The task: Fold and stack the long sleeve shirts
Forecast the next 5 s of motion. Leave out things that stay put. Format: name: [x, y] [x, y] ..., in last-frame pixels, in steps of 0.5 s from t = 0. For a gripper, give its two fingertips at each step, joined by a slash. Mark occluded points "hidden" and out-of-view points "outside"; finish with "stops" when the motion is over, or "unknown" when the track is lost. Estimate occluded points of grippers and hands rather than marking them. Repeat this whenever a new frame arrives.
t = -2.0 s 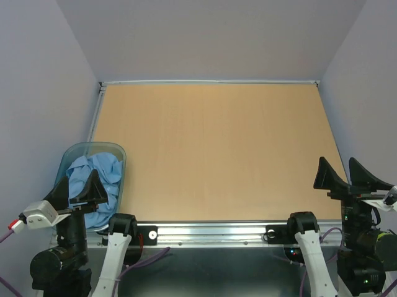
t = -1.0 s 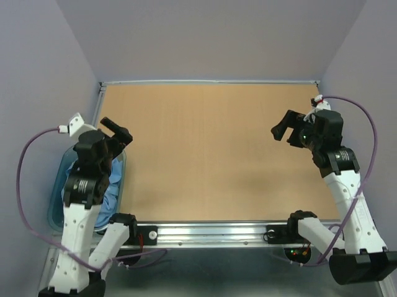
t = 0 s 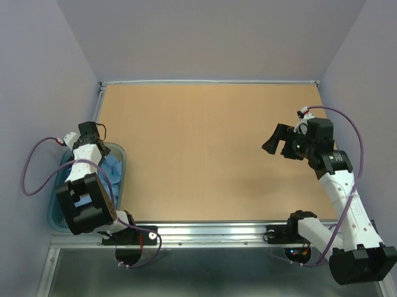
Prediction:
light blue long sleeve shirt: [92, 189] [92, 188] [102, 110] [189, 86] [241, 95] [213, 142] [210, 148] [210, 148] [209, 148] [212, 148] [220, 152]
robot's left gripper: [88, 175]/[100, 159] [90, 167]/[90, 167] [81, 74]/[82, 72] [196, 26]/[197, 26] [252, 44]/[253, 44] [160, 107]/[180, 102] [140, 150]/[157, 142] [127, 158]/[142, 147] [115, 163]/[130, 151] [122, 142]/[139, 132] [128, 120]/[145, 111]
robot's right gripper: [263, 146]/[281, 149] [263, 146]/[281, 149] [263, 145]/[281, 148] [266, 144]/[285, 147] [272, 142]/[291, 146] [269, 143]/[288, 146] [257, 144]/[273, 149] [229, 155]/[245, 158] [218, 166]/[230, 167] [238, 94]/[238, 94] [228, 93]/[230, 91]

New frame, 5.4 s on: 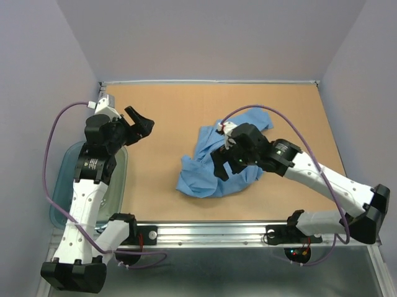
light blue long sleeve shirt: [226, 155] [226, 155] [226, 155] [227, 155] [230, 144] [233, 107] [224, 136] [220, 147] [220, 147] [221, 145] [221, 143]
robot's left gripper: [137, 129]/[153, 121] [181, 143]/[199, 141] [187, 145]/[205, 143] [204, 142]/[220, 143] [217, 146]/[217, 146] [184, 66]/[184, 66] [168, 146]/[186, 141] [172, 149]/[190, 145] [178, 159]/[195, 155] [186, 154]/[201, 151] [177, 126]/[194, 121]
robot's right gripper: [215, 172]/[231, 160] [251, 155]/[269, 156] [255, 161]/[267, 165] [265, 163]/[265, 163] [265, 163]/[265, 163] [295, 75]/[295, 75] [271, 135]/[288, 141] [253, 142]/[269, 147] [242, 162]/[258, 165] [243, 158]/[256, 161] [241, 126]/[259, 130]

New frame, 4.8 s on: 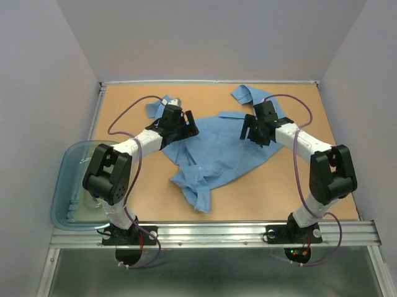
light blue long sleeve shirt: [221, 143] [221, 143] [221, 141] [222, 136] [220, 121] [218, 131] [215, 141] [215, 142] [219, 135] [217, 138] [215, 141]
robot's left gripper: [184, 135]/[199, 131] [166, 137]/[183, 131] [162, 150]/[179, 144] [160, 137]/[178, 132] [143, 114]/[163, 108] [152, 129]/[172, 125] [170, 134]/[188, 131] [175, 149]/[191, 145] [195, 111]/[210, 108] [168, 93]/[186, 88] [181, 147]/[200, 143]
robot's right gripper: [242, 138]/[258, 142] [211, 152]/[229, 148] [193, 199]/[207, 188] [208, 146]/[208, 146] [175, 116]/[186, 108] [226, 126]/[247, 121] [240, 125]/[254, 125] [231, 129]/[233, 129] [232, 115]/[232, 115] [204, 173]/[216, 165] [244, 123]/[264, 124]

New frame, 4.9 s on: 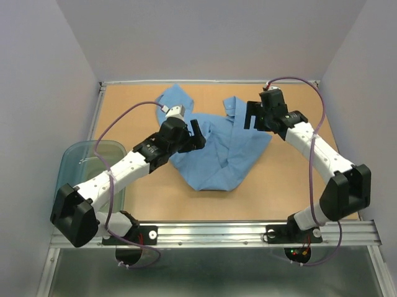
light blue long sleeve shirt: [215, 141] [215, 141] [215, 141] [215, 141] [215, 141] [215, 141] [216, 141] [217, 133] [216, 92] [216, 92] [216, 128]
robot's left gripper: [185, 143]/[203, 140] [181, 148]/[200, 146] [173, 159]/[193, 158] [176, 166]/[191, 163] [184, 164]/[184, 164] [184, 164]/[184, 164] [184, 163]/[184, 163] [178, 135]/[178, 135] [184, 31]/[184, 31] [157, 31]/[157, 31] [158, 153]/[159, 153]
robot's right gripper: [245, 125]/[266, 126] [236, 114]/[255, 116] [236, 117]/[254, 119] [237, 120]/[251, 121] [235, 122]/[248, 124] [234, 121]/[245, 123] [238, 123]/[242, 124] [257, 108]/[257, 108] [305, 42]/[305, 42] [347, 37]/[347, 37] [293, 147]/[293, 147]

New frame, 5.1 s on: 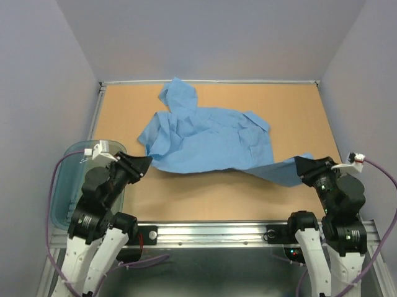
light blue long sleeve shirt: [216, 137] [214, 153] [214, 156] [214, 156] [214, 156] [214, 156] [214, 156] [217, 150] [223, 145] [226, 142] [226, 142]
robot's left gripper: [148, 158]/[151, 156] [136, 157]/[150, 150] [156, 146]/[172, 139] [151, 130]/[169, 123] [149, 126]/[163, 121] [150, 127]/[158, 124] [154, 124]/[154, 124] [141, 123]/[141, 123] [128, 121]/[141, 114] [157, 133]/[175, 127] [171, 161]/[188, 157]
robot's right gripper: [297, 155]/[301, 158] [283, 145]/[300, 152] [261, 122]/[277, 126] [252, 112]/[267, 112] [245, 119]/[259, 118] [245, 119]/[257, 119] [250, 119]/[251, 119] [264, 114]/[264, 114] [283, 93]/[299, 99] [246, 119]/[265, 122] [244, 167]/[261, 169]

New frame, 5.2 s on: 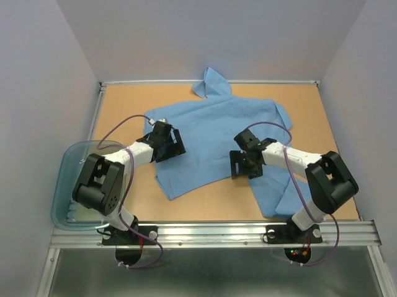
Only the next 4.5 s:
light blue long sleeve shirt: [226, 142] [220, 149] [217, 152] [216, 155] [210, 168] [210, 168] [210, 168] [210, 168] [211, 167] [227, 155]
robot's left gripper: [167, 157]/[184, 151] [163, 135]/[180, 130] [189, 137]/[207, 137] [184, 137]/[202, 136] [188, 142]/[206, 141] [185, 159]/[202, 159] [185, 164]/[202, 164] [185, 164]/[202, 165] [184, 165]/[202, 165] [189, 156]/[207, 156]
robot's right gripper: [232, 178]/[248, 178] [208, 192]/[223, 190] [238, 126]/[252, 128] [234, 164]/[247, 165] [230, 172]/[243, 172] [252, 108]/[259, 109] [244, 119]/[252, 119] [237, 123]/[245, 121] [251, 114]/[251, 114] [274, 95]/[287, 95]

